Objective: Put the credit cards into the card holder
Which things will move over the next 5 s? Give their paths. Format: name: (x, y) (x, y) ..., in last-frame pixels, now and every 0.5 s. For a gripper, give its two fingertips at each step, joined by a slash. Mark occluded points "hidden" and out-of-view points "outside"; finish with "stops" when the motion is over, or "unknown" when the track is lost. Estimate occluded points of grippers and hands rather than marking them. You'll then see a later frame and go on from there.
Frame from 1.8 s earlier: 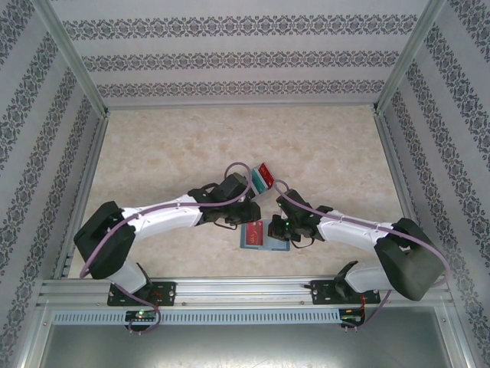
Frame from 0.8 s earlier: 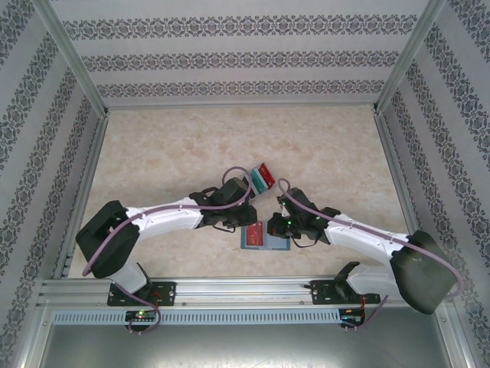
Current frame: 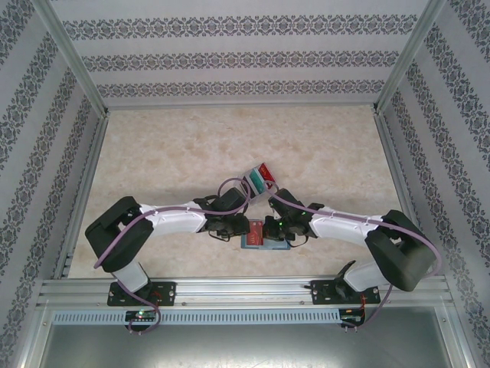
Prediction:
robot's left gripper: (240, 232)/(246, 231) (240, 232)/(247, 231) (219, 213)/(234, 207) (209, 200)/(227, 187) (205, 203)/(223, 187) (198, 204)/(216, 187) stops
robot's right gripper: (265, 235)/(265, 235) (262, 234)/(263, 235) (256, 200)/(264, 200) (245, 184)/(252, 182) (246, 186)/(254, 182) (248, 187)/(256, 182) (250, 184)/(257, 180) (252, 183)/(257, 180) (253, 181)/(257, 179) (252, 184)/(258, 181) (251, 187)/(259, 183)

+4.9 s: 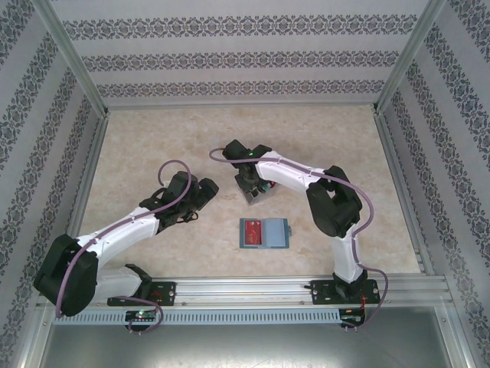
black credit card: (252, 188) (253, 188) (254, 188) (255, 186) (256, 185) (258, 182) (260, 173) (259, 173) (257, 182) (254, 205) (251, 228)
robot's left gripper: (196, 207)/(214, 189) (196, 207)/(214, 190) (196, 207)/(214, 190) (196, 208)/(214, 190) (196, 208)/(214, 191) (203, 205)/(218, 190) (240, 184)/(248, 176) (250, 175)/(252, 173) (249, 172)/(249, 171) (245, 179)/(246, 179) (246, 226)/(246, 226)
robot's right gripper: (251, 186)/(259, 182) (252, 185)/(260, 180) (254, 183)/(260, 179) (256, 182)/(259, 180) (256, 179)/(257, 179) (262, 171)/(262, 171) (265, 172)/(265, 172) (264, 172)/(264, 172) (264, 174)/(267, 177) (269, 178)/(273, 182) (272, 222)/(276, 224)

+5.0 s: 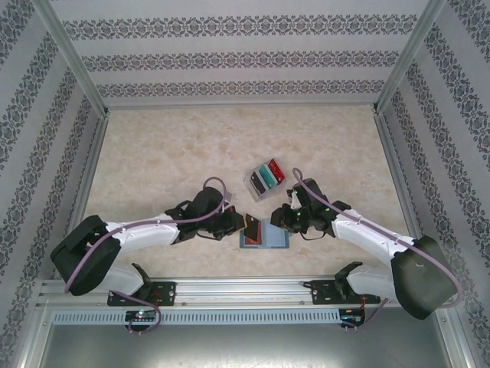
black credit card: (251, 228) (256, 228) (260, 229) (261, 232) (264, 231) (264, 229) (268, 229) (271, 230) stops
robot's left gripper: (246, 225)/(246, 225) (252, 230)/(252, 230) (256, 230)/(256, 229) (256, 232)/(256, 232) (258, 231)/(258, 231) (257, 228)/(258, 228) (259, 229)/(260, 229) (269, 230)/(272, 229) stops
robot's right gripper: (272, 222)/(276, 224) (279, 230)/(284, 232) (279, 229)/(284, 231) (282, 228)/(287, 230) (282, 228)/(287, 230) (282, 228)/(287, 230) (282, 227)/(287, 229) (284, 227)/(290, 230) (289, 228)/(295, 232) stops

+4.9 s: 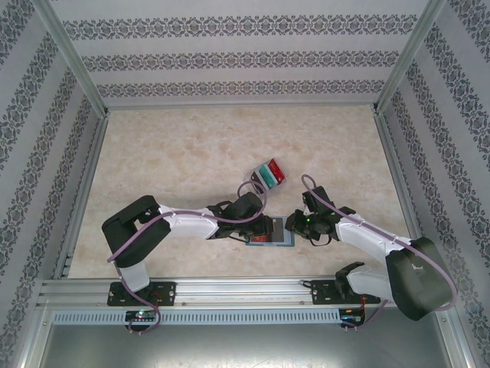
robot's left gripper: (265, 230)/(272, 229) (271, 230)/(275, 229) (257, 222)/(264, 221) (225, 200)/(238, 193) (245, 186)/(254, 180) (248, 189)/(254, 184) stops
robot's right gripper: (288, 227)/(294, 230) (288, 227)/(293, 230) (280, 223)/(286, 226) (277, 189)/(286, 190) (271, 176)/(278, 175) (268, 175)/(276, 174) (266, 175)/(275, 171) (267, 176)/(275, 171) (268, 174)/(274, 170) (269, 172)/(274, 169) (269, 171)/(270, 171)

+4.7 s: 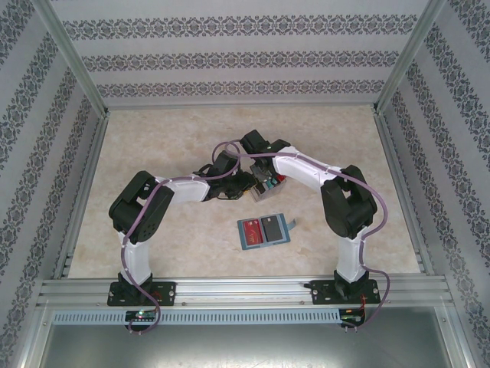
teal credit card: (266, 178) (266, 178) (267, 177) (269, 173) (269, 169) (268, 167) (269, 167) (275, 206) (282, 219) (283, 221) (278, 219)
robot's left gripper: (249, 188)/(254, 184) (249, 188)/(254, 184) (248, 188)/(254, 183) (247, 175)/(257, 167) (259, 173)/(266, 166) (264, 167)/(264, 167) (263, 167)/(265, 164) (236, 210)/(250, 201) (231, 232)/(244, 226) (235, 233)/(245, 229) (236, 233)/(245, 230)
robot's right gripper: (269, 172)/(273, 170) (269, 169)/(270, 169) (272, 169)/(272, 169) (279, 168)/(279, 168) (274, 168)/(274, 168) (275, 167)/(276, 168) (274, 165)/(274, 165) (279, 205)/(279, 205) (287, 222)/(287, 222) (289, 222)/(289, 222) (285, 218)/(285, 218)

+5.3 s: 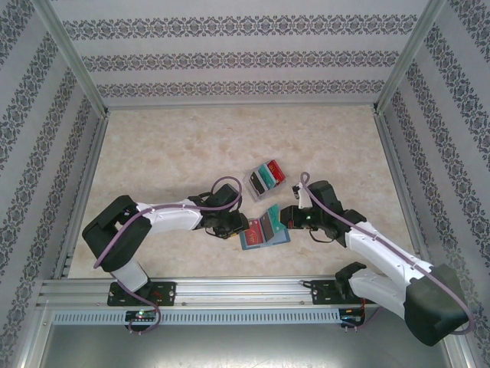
black credit card: (267, 227) (264, 227) (259, 229) (255, 231) (253, 232) (253, 232) (253, 233) (251, 234) (250, 234) (250, 234) hidden
teal credit card: (276, 219) (271, 220) (269, 221) (278, 212) (276, 214) (266, 226) (262, 229) (257, 232) (254, 233) (253, 233) (250, 234)
robot's right gripper: (279, 217)/(279, 217) (274, 219)/(274, 219) (272, 220)/(272, 220) (284, 214)/(284, 214) (272, 218)/(272, 218) (270, 226)/(270, 226) (267, 229)/(267, 229) (262, 232)/(262, 232) (257, 230)/(264, 232) (259, 234)/(259, 234) (258, 226)/(264, 227)

